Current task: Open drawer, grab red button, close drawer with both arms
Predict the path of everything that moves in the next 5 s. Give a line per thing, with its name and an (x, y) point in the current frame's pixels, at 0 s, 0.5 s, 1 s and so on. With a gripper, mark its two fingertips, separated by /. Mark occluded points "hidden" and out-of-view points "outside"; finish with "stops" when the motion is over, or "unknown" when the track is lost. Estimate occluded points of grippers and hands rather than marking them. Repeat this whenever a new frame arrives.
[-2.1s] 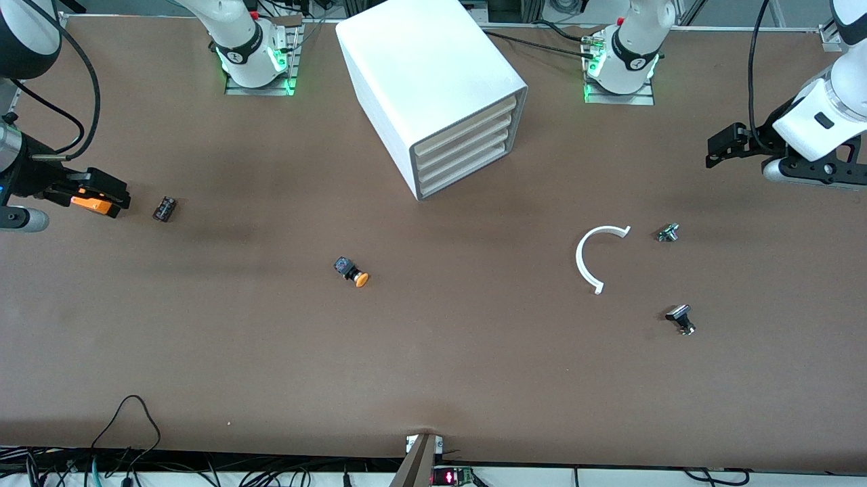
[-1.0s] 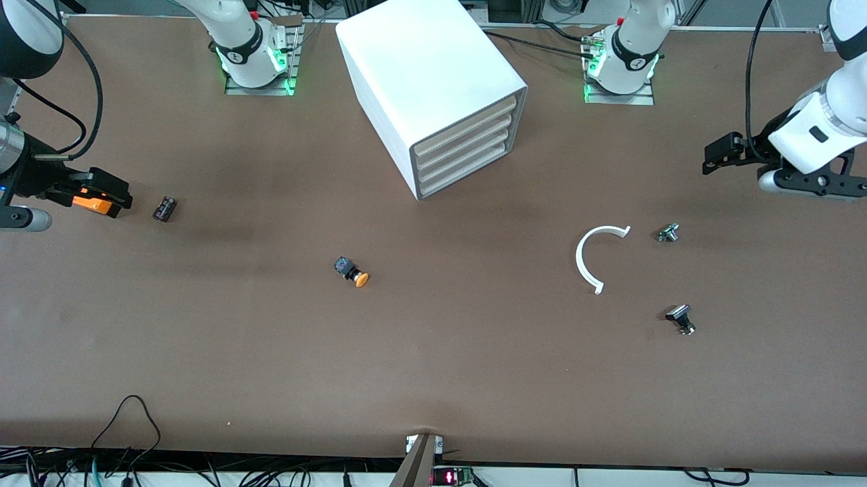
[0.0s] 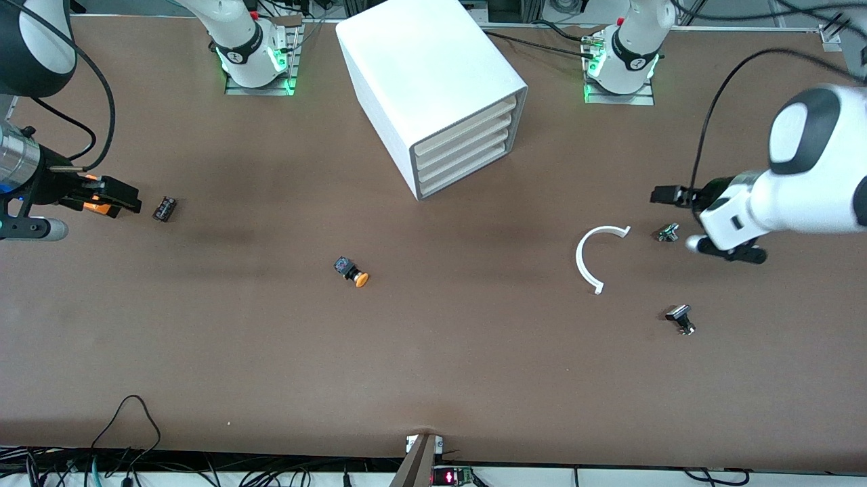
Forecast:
white drawer: (443, 104) (443, 104) (443, 104) (443, 104) (443, 104) (443, 104) (443, 104) (443, 104) (446, 109) (471, 148) (484, 168)
red push button: hidden hidden hidden hidden hidden hidden hidden hidden hidden (475, 170) (489, 189)
robot's left gripper: (652, 197)/(691, 206) (584, 209)/(609, 211) (531, 183)/(549, 189) (509, 157)/(517, 167) (495, 133)/(500, 146) (496, 123)/(499, 138) (492, 121)/(495, 136) (482, 118)/(485, 128) (483, 123)/(483, 125) (519, 170)/(520, 172) (530, 188)/(531, 192)
robot's right gripper: (84, 205)/(136, 208) (124, 221)/(173, 221) (156, 248)/(203, 245) (188, 250)/(236, 244) (203, 251)/(250, 243) (207, 252)/(251, 241) (211, 251)/(255, 239) (213, 247)/(257, 235) (261, 240)/(304, 217) (307, 233)/(341, 196) (368, 216)/(390, 173)

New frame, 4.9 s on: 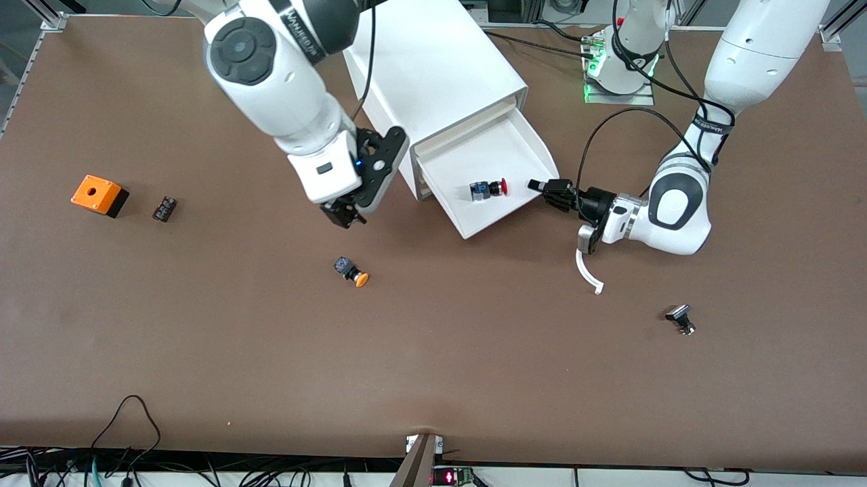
red push button: (489, 189) (489, 189) (489, 189) (489, 189) (489, 189) (489, 189) (490, 190) (495, 195) (454, 222) (373, 269) (305, 293)
robot's left gripper: (528, 184)/(528, 187) (551, 205)/(556, 220) (640, 216)/(662, 246) (722, 198)/(761, 230) (760, 158)/(813, 168) (752, 145)/(803, 139) (754, 144)/(805, 136) (765, 144)/(816, 136) (769, 151)/(822, 143) (770, 149)/(822, 141) (756, 155)/(806, 147)
robot's right gripper: (359, 221)/(383, 178) (401, 217)/(415, 174) (465, 207)/(467, 168) (475, 209)/(469, 173) (480, 205)/(473, 171) (480, 212)/(473, 178) (483, 216)/(476, 187) (486, 210)/(484, 198) (477, 214)/(476, 201) (366, 282)/(372, 267) (267, 308)/(277, 296)

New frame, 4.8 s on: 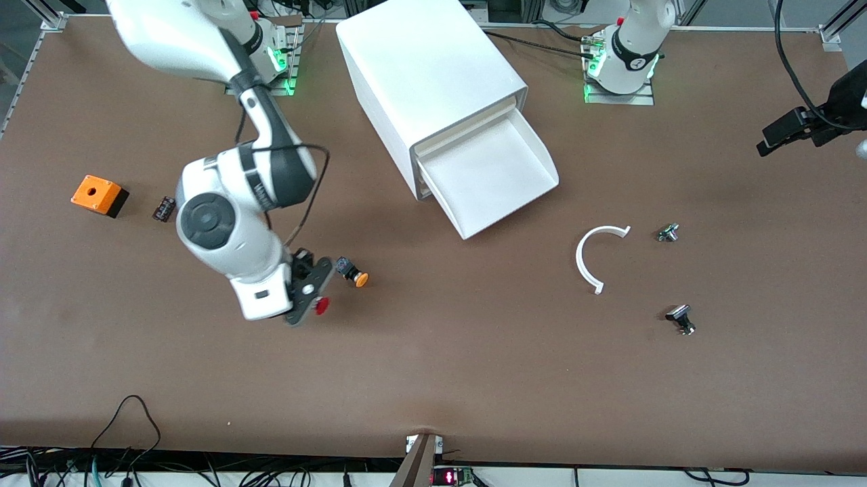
white drawer: (484, 168) (484, 168) (484, 168) (484, 168) (484, 168) (484, 168) (484, 168) (484, 168) (471, 149) (446, 110) (443, 104)
red push button: (312, 298) (290, 284) (275, 273) stops
robot's left gripper: (760, 152)/(810, 143) (748, 156)/(798, 149) (739, 162)/(788, 155) (735, 162)/(785, 156) (732, 181)/(782, 175) (687, 208)/(731, 204) (585, 243)/(623, 229) (528, 247)/(560, 229) (487, 209)/(518, 192) (465, 164)/(496, 150) (464, 160)/(496, 145)
robot's right gripper: (295, 303)/(303, 290) (241, 294)/(251, 284) (263, 268)/(272, 257) (247, 279)/(272, 251) (234, 274)/(266, 244) (244, 236)/(285, 215) (163, 190)/(213, 192) (57, 195)/(116, 202) (49, 199)/(104, 204) (51, 204)/(106, 203) (31, 200)/(87, 201)

